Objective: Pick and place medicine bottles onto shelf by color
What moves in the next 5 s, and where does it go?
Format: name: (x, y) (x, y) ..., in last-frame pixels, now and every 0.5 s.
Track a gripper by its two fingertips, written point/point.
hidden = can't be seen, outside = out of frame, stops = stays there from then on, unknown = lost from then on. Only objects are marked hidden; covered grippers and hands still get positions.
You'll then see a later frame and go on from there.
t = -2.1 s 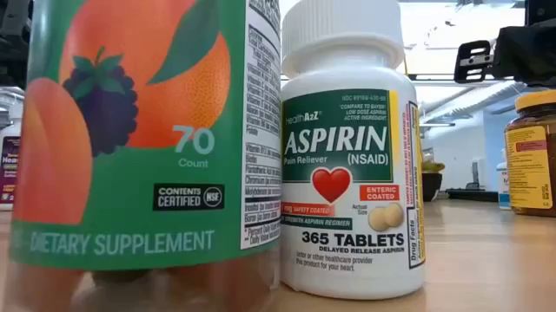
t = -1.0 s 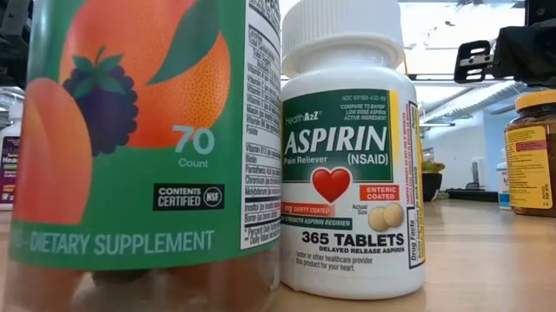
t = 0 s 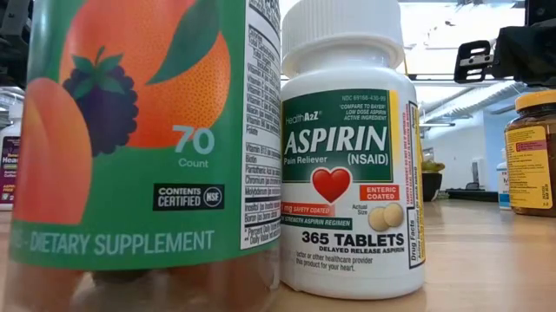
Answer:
robot's left gripper: (144, 47)/(144, 45) (144, 47)/(144, 46) (144, 47)/(144, 46) (145, 44)/(144, 43) (150, 44)/(150, 43) (139, 72)/(144, 67) (131, 96)/(148, 91) (108, 136)/(131, 137) (106, 153)/(127, 156) (108, 153)/(121, 155) (114, 133)/(127, 132)
robot's right gripper: (502, 40)/(502, 40) (502, 40)/(502, 40) (502, 40)/(502, 40) (468, 53)/(468, 53) (467, 24)/(467, 24) (421, 63)/(422, 65) (415, 55)/(420, 63) (410, 74)/(417, 80) (408, 82)/(416, 86) (406, 70)/(410, 80) (416, 19)/(405, 41)

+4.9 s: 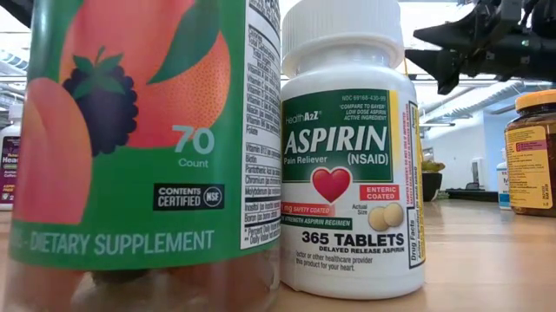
robot's left gripper: (111, 140)/(125, 140) (137, 92)/(148, 85) (216, 38)/(226, 22) (254, 37)/(265, 22) (255, 40)/(266, 26) (256, 45)/(268, 31) (269, 37)/(282, 20) (275, 32)/(287, 14) (249, 57)/(261, 46) (213, 111)/(229, 107) (194, 160)/(218, 167)
robot's right gripper: (413, 30)/(404, 49) outside/(411, 22) (349, 26)/(350, 29) (287, 38)/(300, 31) (263, 66)/(280, 54) (273, 75)/(281, 71) (267, 64)/(274, 62) (294, 61)/(297, 62) (320, 80)/(323, 81) (331, 50)/(333, 56) (335, 55)/(338, 61)

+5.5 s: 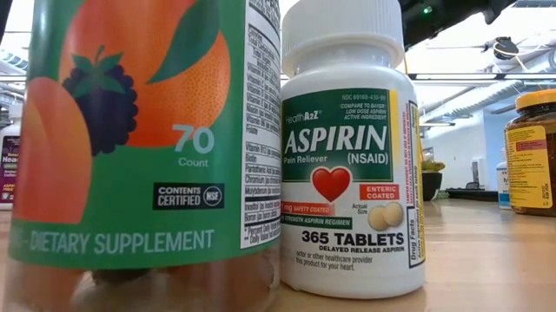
robot's left gripper: (196, 173)/(215, 178) (201, 174)/(212, 177) (201, 146)/(212, 145) (212, 89)/(220, 76) (223, 65)/(225, 46) (235, 51)/(235, 29) outside outside outside (296, 11)/(299, 3) (240, 75)/(242, 73)
robot's right gripper: (336, 57)/(340, 64) (336, 56)/(339, 62) (329, 39)/(330, 47) (291, 70)/(290, 57) (261, 87)/(257, 66) (266, 59)/(262, 55) outside/(323, 0) outside outside (338, 42)/(345, 46) (351, 31)/(357, 37)

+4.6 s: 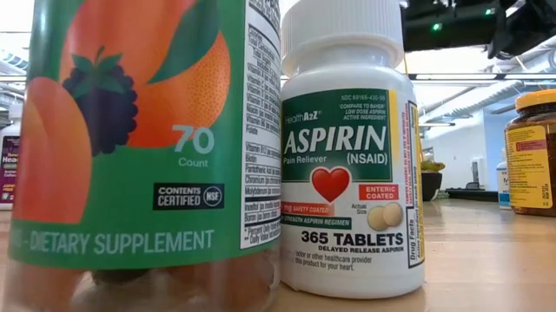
robot's left gripper: (280, 30)/(283, 26) (232, 83)/(234, 80) (220, 104)/(221, 101) (218, 111)/(221, 107) (213, 111)/(215, 108) (207, 115)/(208, 113) (195, 96)/(201, 94) (160, 51)/(167, 35) (102, 66)/(109, 54) (120, 79)/(128, 74) (165, 53)/(173, 48)
robot's right gripper: (342, 36)/(350, 42) (353, 30)/(358, 35) (355, 26)/(360, 32) (354, 29)/(360, 35) (354, 30)/(360, 37) (354, 32)/(359, 39) (354, 32)/(359, 38) (362, 12)/(364, 21) outside/(368, 10) outside/(364, 6) outside

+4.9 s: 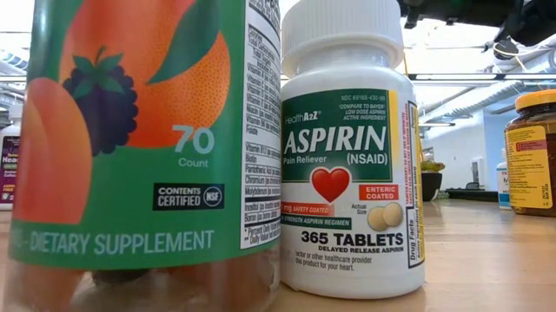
robot's left gripper: (165, 63)/(173, 59) (123, 37)/(128, 31) (62, 67)/(71, 63) (36, 91)/(47, 93) (60, 91)/(74, 88) (152, 41)/(163, 30) (204, 59)/(214, 54) (209, 73)/(218, 69) (207, 72)/(218, 69) (175, 62)/(186, 57) (119, 21)/(122, 1)
robot's right gripper: outside outside/(361, 6) outside/(361, 8) outside/(361, 8) outside/(361, 7) (357, 1)/(361, 15) stops

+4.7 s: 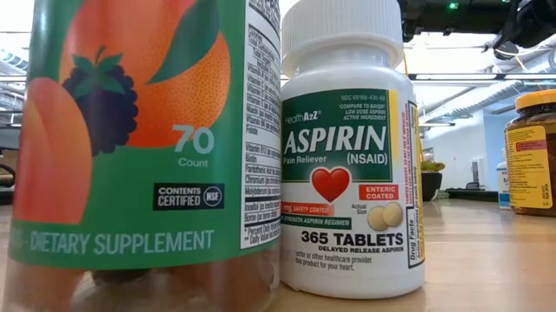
robot's left gripper: (164, 38)/(176, 29) (59, 29)/outside outside outside outside outside outside outside (126, 55)/(137, 38) (193, 23)/(206, 10) (195, 64)/(209, 56)
robot's right gripper: (356, 3)/(359, 16) outside/(360, 10) outside outside outside outside outside outside stops

